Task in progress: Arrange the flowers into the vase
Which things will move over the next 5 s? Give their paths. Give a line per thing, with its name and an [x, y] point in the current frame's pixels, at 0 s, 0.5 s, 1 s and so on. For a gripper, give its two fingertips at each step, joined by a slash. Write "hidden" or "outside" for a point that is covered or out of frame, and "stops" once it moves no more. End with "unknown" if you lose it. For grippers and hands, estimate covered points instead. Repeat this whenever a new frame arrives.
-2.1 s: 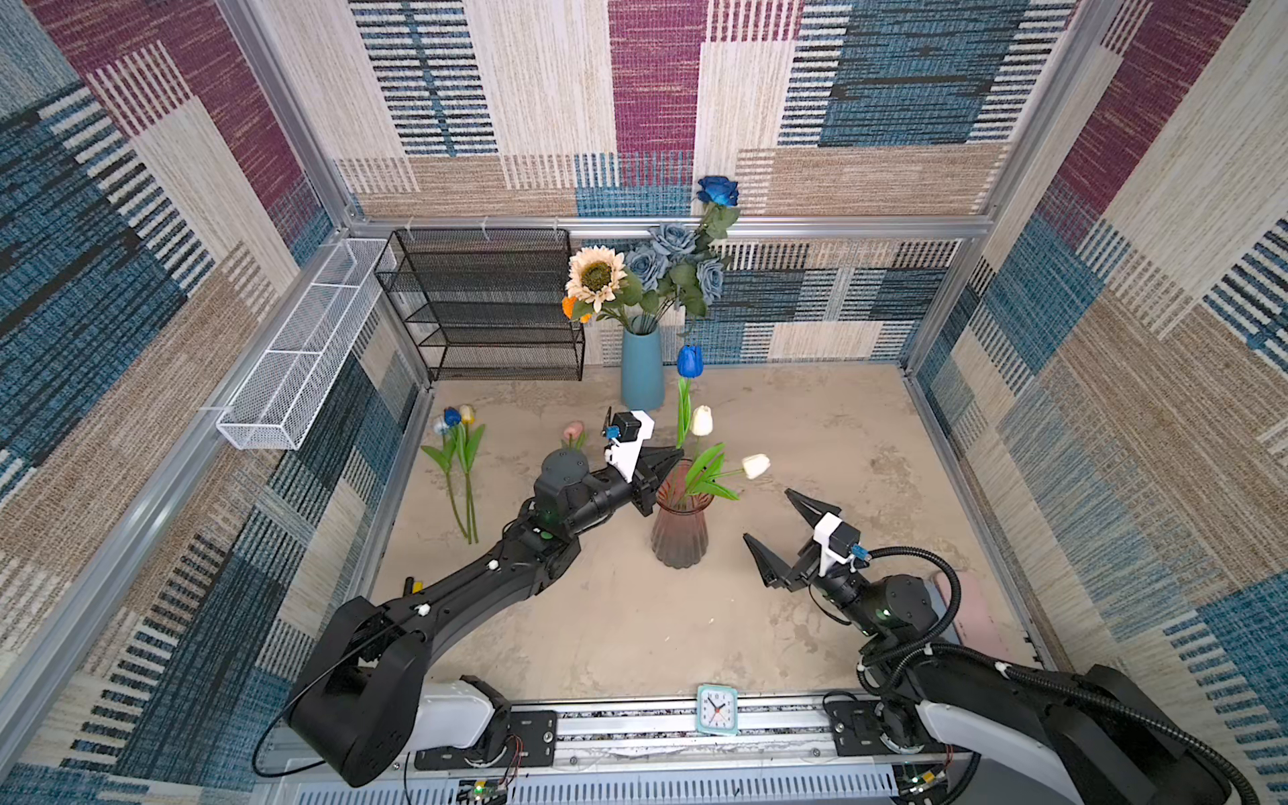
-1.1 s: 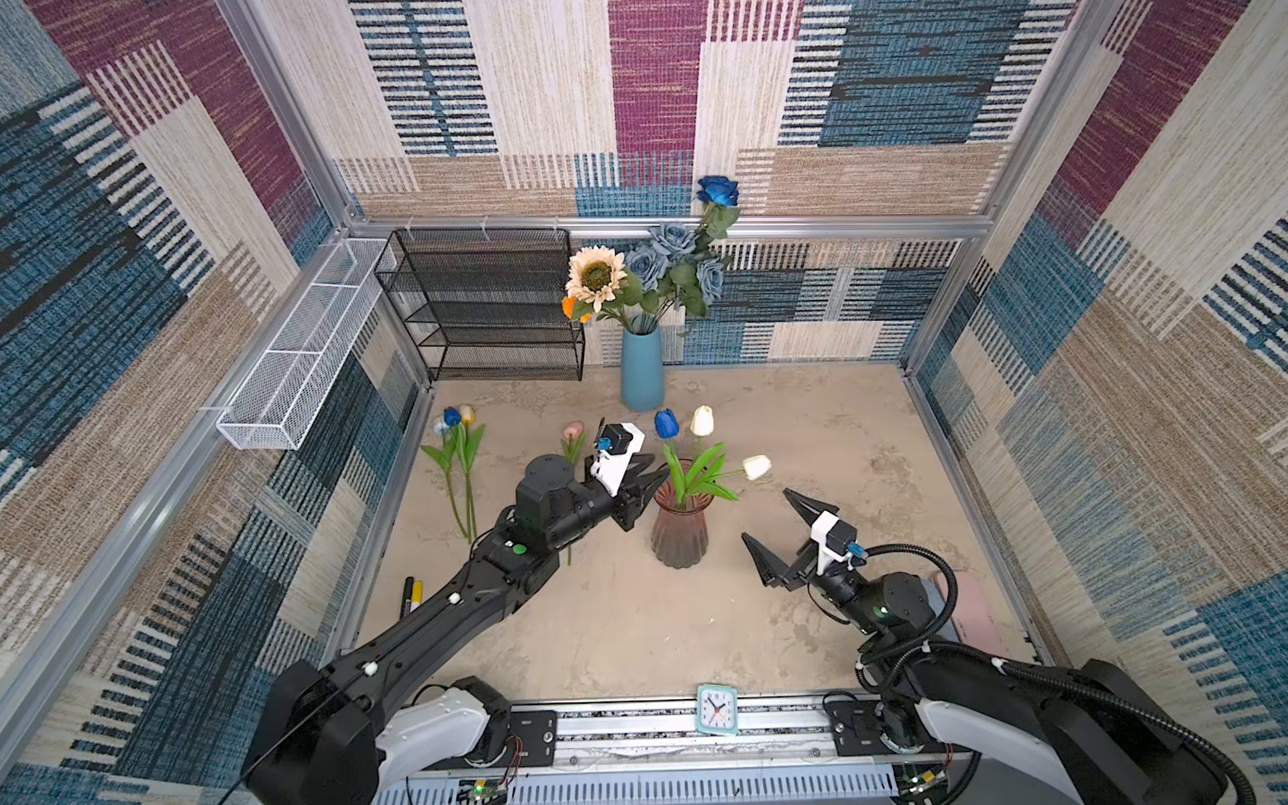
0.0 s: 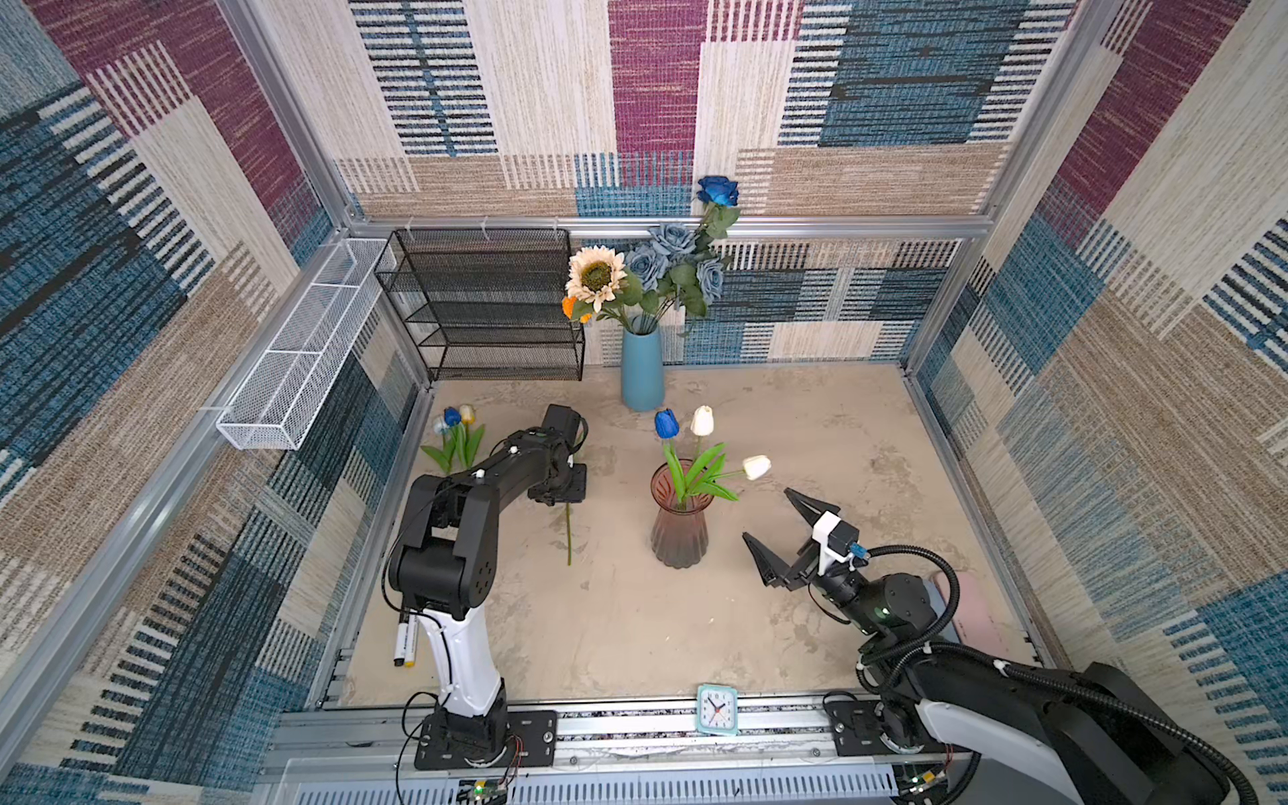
pink tulip: [570, 483] [570, 483] [564, 485] [575, 445] [601, 409] [638, 376] [675, 396] [680, 425] [683, 454] [680, 485] [680, 485]
robot's left gripper: [556, 495]/[577, 495] [559, 494]/[576, 495] [562, 495]/[564, 495] [563, 470]/[566, 471] [593, 434]/[596, 435] [636, 406]/[638, 408] [674, 423]/[676, 424] [671, 449]/[673, 451] [667, 455]/[678, 466] [602, 436]/[634, 456] [455, 459]/[475, 453]

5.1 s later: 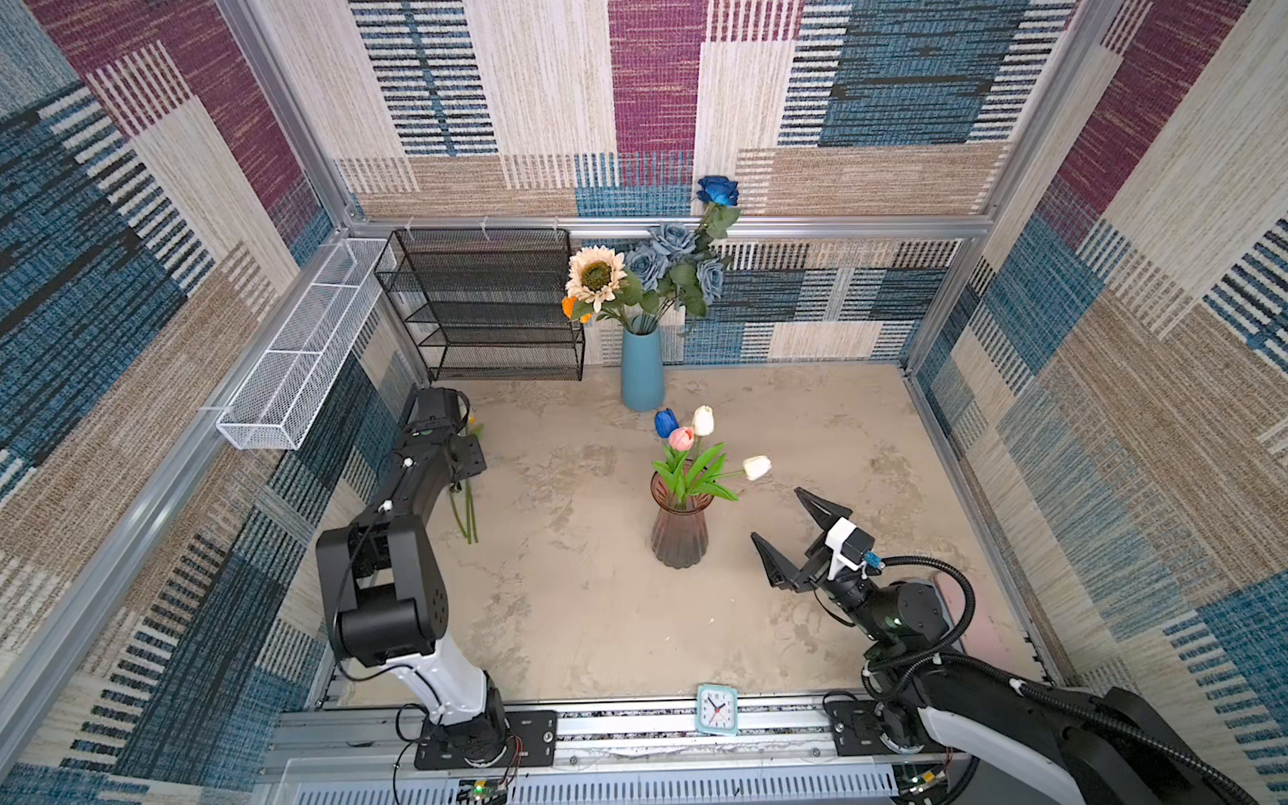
white tulip: [449, 473] [449, 473] [447, 474] [471, 467] [549, 426] [629, 416] [673, 416] [687, 451] [686, 495] [670, 497] [668, 503]
robot's left gripper: [446, 470]/[466, 464] [438, 493]/[456, 488] [446, 496]/[447, 496] [463, 491]/[465, 490] [553, 462]/[556, 462] [629, 445]/[631, 447] [678, 440]/[680, 443] [680, 463]/[682, 465] [668, 469]/[680, 481] [601, 447]/[621, 459] [464, 451]/[486, 446]

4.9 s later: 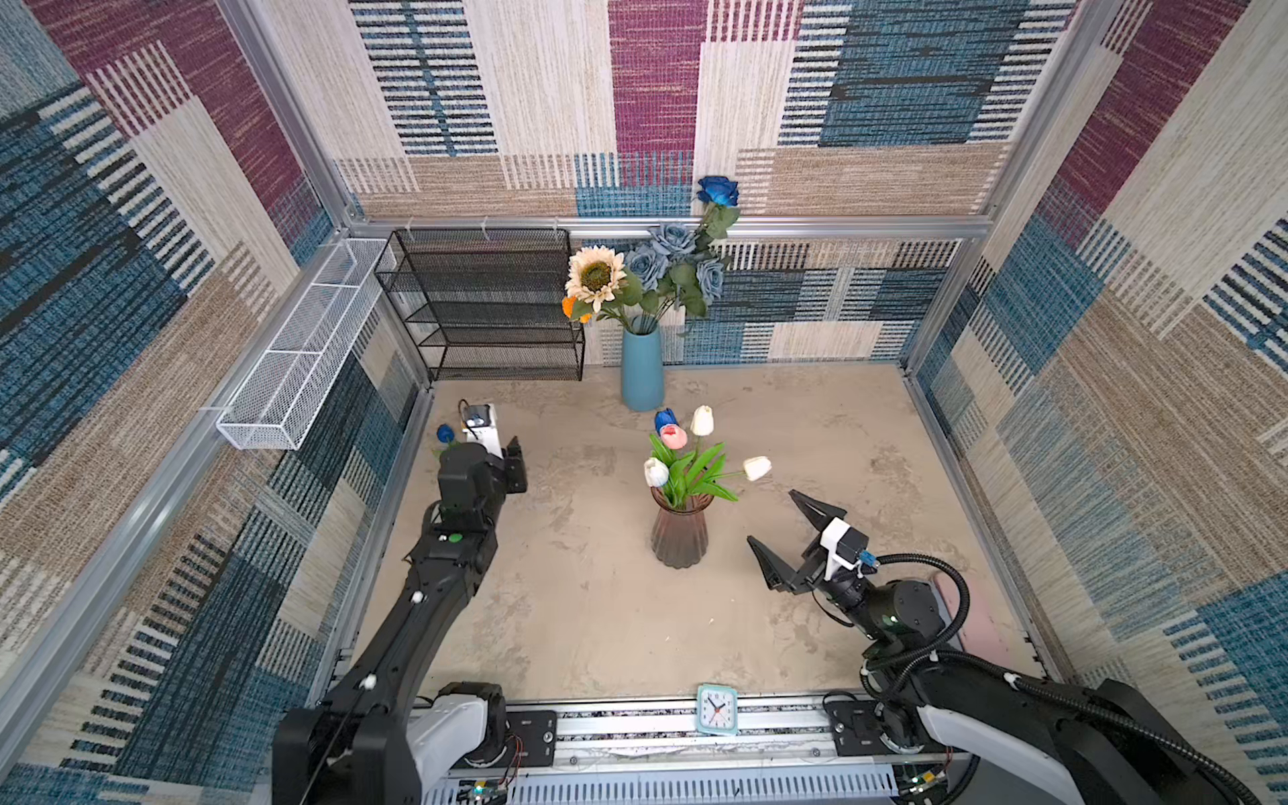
blue tulip: [461, 481] [461, 481] [479, 482] [523, 486] [567, 489] stops
pale yellow tulip: [471, 477] [471, 477] [488, 478] [530, 480] [571, 483] stops
robot's left gripper: [487, 442]/[515, 441] [460, 476]/[471, 472] [474, 492]/[475, 491] [546, 490]/[548, 489] [563, 483]/[570, 481] [571, 495]/[579, 493] [565, 493]/[573, 491] stops

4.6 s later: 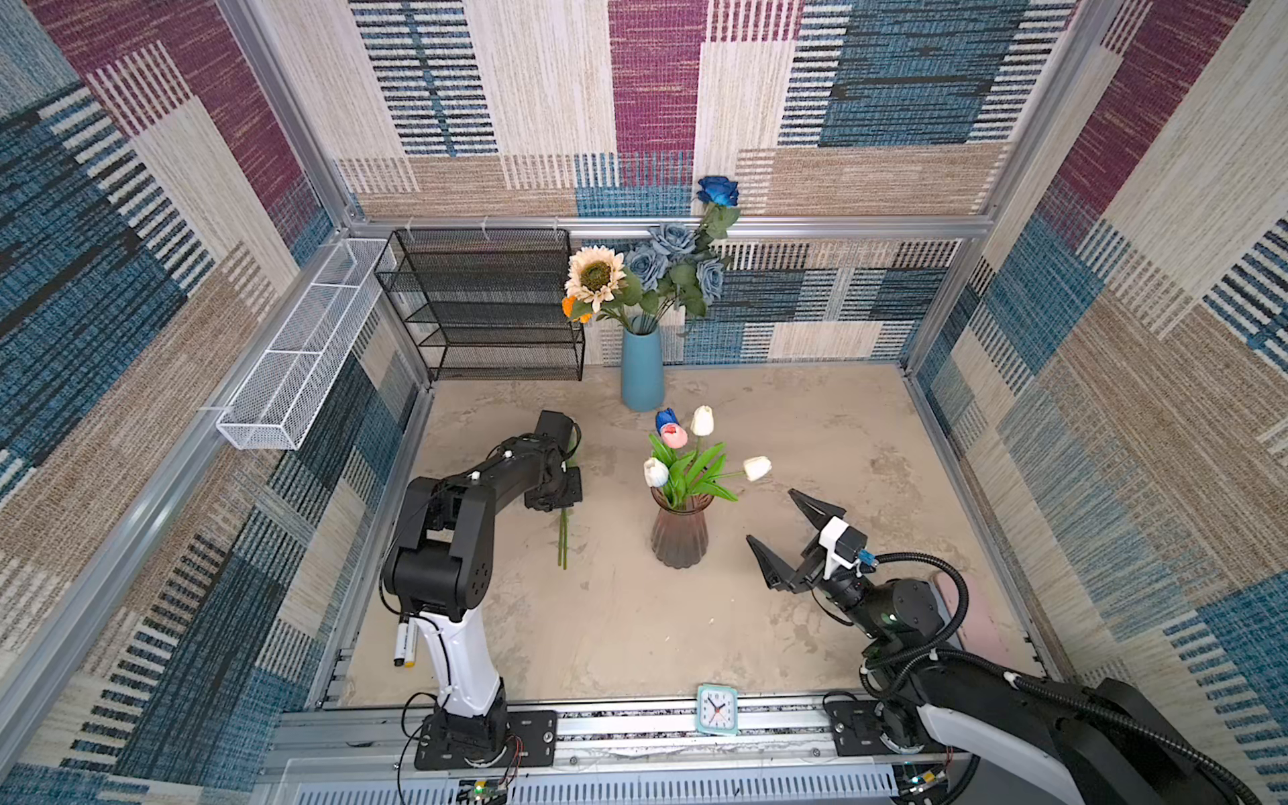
blue tulip: [563, 489] [563, 489] [562, 489] [560, 482] [557, 477] [555, 457] [574, 408] [648, 405] [706, 405] [704, 416] [702, 422]
robot's left gripper: [558, 501]/[568, 500] [562, 494]/[569, 493] [563, 497]/[569, 496] [564, 488]/[566, 488] [564, 484]/[566, 484] [561, 483]/[563, 482] [584, 437]/[587, 439] [716, 435]/[718, 438] [700, 429]/[703, 431] [703, 444]/[705, 446] [700, 450]/[702, 452]

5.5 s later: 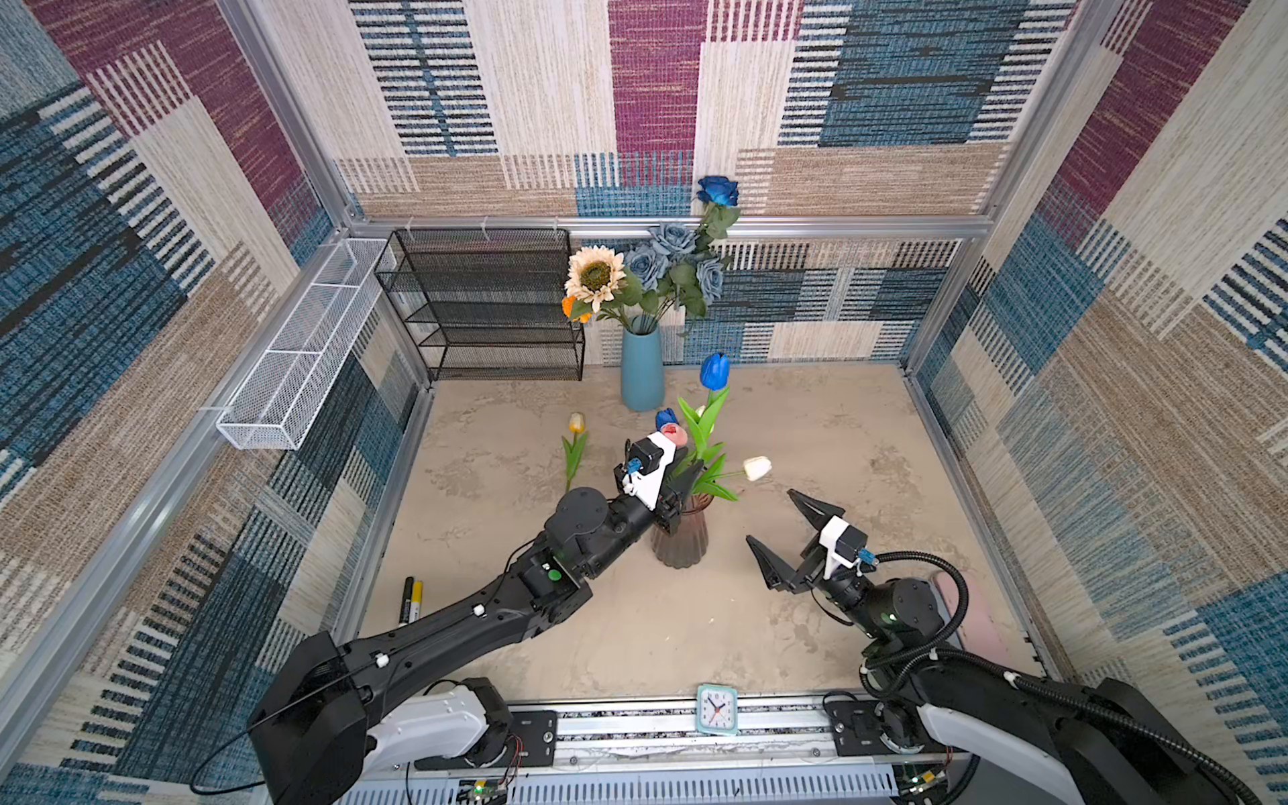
blue tulip: [700, 429] [704, 483] [700, 495] stops
pale yellow tulip: [570, 479] [570, 479] [570, 479] [570, 479] [570, 479] [568, 479] [563, 478] [567, 460] [596, 409] [632, 369] [693, 401]
robot's left gripper: [686, 450]/[702, 462] [685, 444]/[710, 468] [624, 427]/[665, 459] [504, 465]/[548, 461] [533, 488]/[568, 487] [545, 496]/[569, 496] [560, 495]/[562, 495] [568, 466]/[569, 466] [608, 409]/[610, 410] [639, 409]/[640, 411] [684, 440]/[686, 442]

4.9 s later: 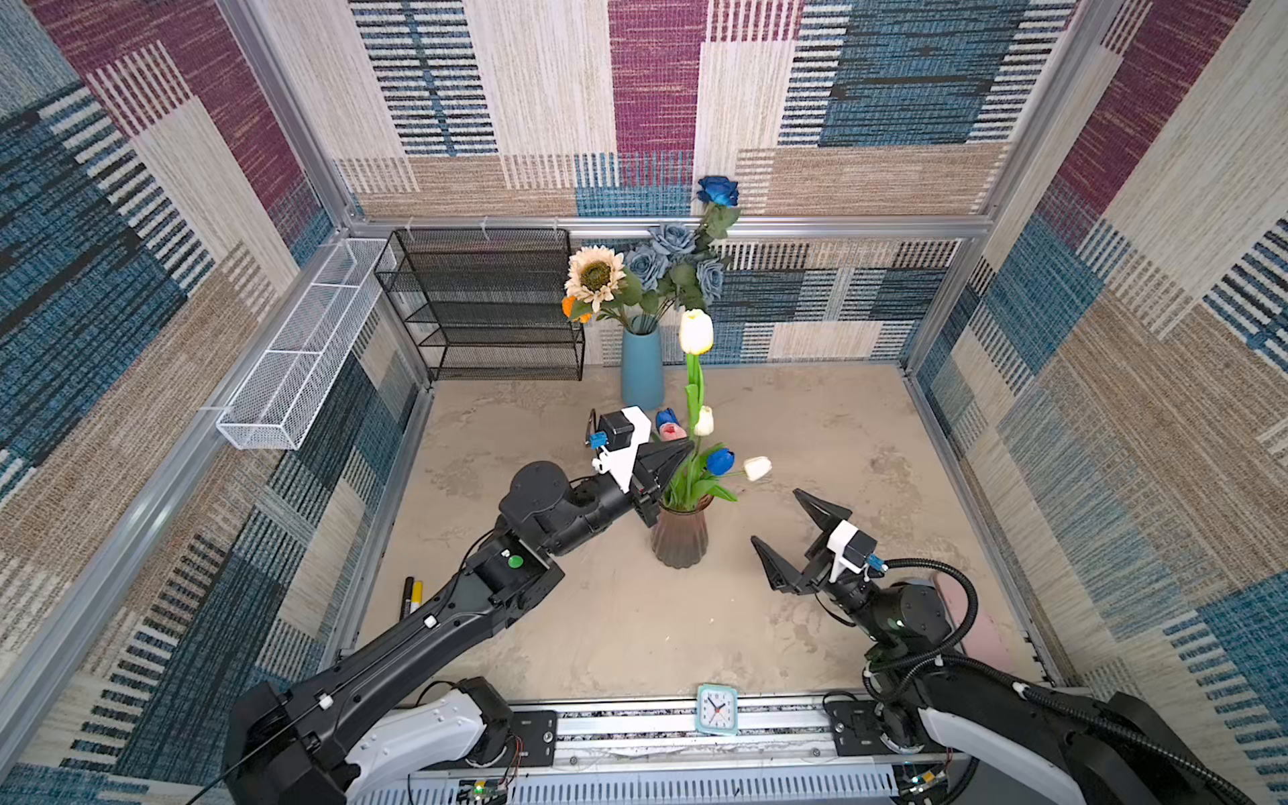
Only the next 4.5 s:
blue tulip: [674, 475] [674, 475] [674, 475] [674, 475] [674, 475] [674, 475] [674, 475] [678, 470] [691, 450] [730, 387]
pink tulip: [678, 485] [678, 485] [678, 485] [674, 481] [674, 481] [674, 481] [673, 480] [676, 474] [689, 456] [727, 393]
white tulip: [668, 499] [668, 499] [668, 499] [668, 499] [668, 499] [668, 499] [668, 499] [671, 494] [683, 475] [718, 409]
blue tulip: [700, 495] [700, 495] [700, 495] [700, 495] [700, 495] [700, 495] [699, 494] [700, 487] [712, 471] [744, 411]
pale yellow tulip: [694, 400] [682, 402] [680, 415] [681, 470] [684, 481] [684, 483] [683, 483] [684, 479] [697, 462] [733, 399]
ribbed pink glass vase: [680, 517] [680, 517] [680, 517] [680, 517] [680, 517] [680, 517] [680, 517] [683, 513] [692, 496] [727, 433]
cream tulip: [692, 475] [692, 475] [692, 475] [692, 475] [692, 475] [692, 475] [692, 475] [696, 470] [709, 454] [747, 392]
white tulip: [717, 497] [717, 497] [717, 497] [717, 497] [717, 497] [717, 497] [717, 499] [719, 500] [730, 488] [762, 431]
robot's left gripper: [689, 440]/[691, 442] [679, 432]/[682, 433] [676, 447]/[677, 448] [669, 446]/[686, 460] [607, 474]/[651, 513] [575, 513]/[625, 545] [577, 514]/[627, 544] [574, 512]/[624, 541] [579, 505]/[629, 532] [590, 490]/[640, 518]
robot's right gripper: [754, 538]/[794, 492] [753, 538]/[793, 493] [752, 538]/[792, 493] [751, 538]/[791, 493] [721, 539]/[753, 495] [680, 539]/[704, 494] [661, 521]/[687, 480] [660, 509]/[679, 480] [665, 502]/[684, 473] [720, 408]/[744, 387]

